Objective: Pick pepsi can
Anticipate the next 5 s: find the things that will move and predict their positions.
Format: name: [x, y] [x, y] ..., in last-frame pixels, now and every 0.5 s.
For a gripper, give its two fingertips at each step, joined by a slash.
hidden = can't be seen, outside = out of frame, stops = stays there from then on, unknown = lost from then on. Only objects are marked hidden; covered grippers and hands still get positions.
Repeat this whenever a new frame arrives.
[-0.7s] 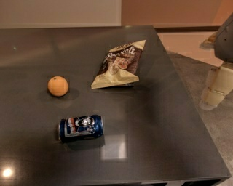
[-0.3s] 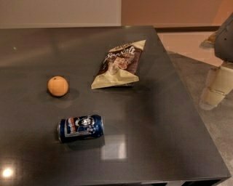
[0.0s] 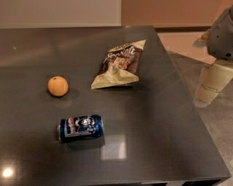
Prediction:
robot gripper: [199, 105]/[196, 44] [181, 102]/[176, 44] [162, 103]/[155, 47] [143, 108]/[136, 52] [126, 115]/[119, 57] [115, 120]/[108, 62] [108, 128]/[101, 70] [102, 136]/[95, 79] [97, 142]/[90, 86] [93, 149]/[85, 94] [89, 153]/[81, 99]

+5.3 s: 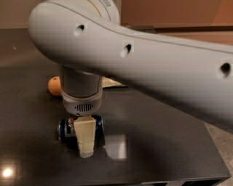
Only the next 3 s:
blue pepsi can: [81, 128] [81, 128] [81, 128] [81, 127] [81, 126] [81, 113] [81, 99]
robot gripper: [86, 155]/[79, 102] [85, 156]/[78, 106] [84, 154]/[78, 111] [84, 145]/[79, 116] [83, 137]/[80, 121] [85, 124]/[81, 108] [85, 109]/[81, 93]

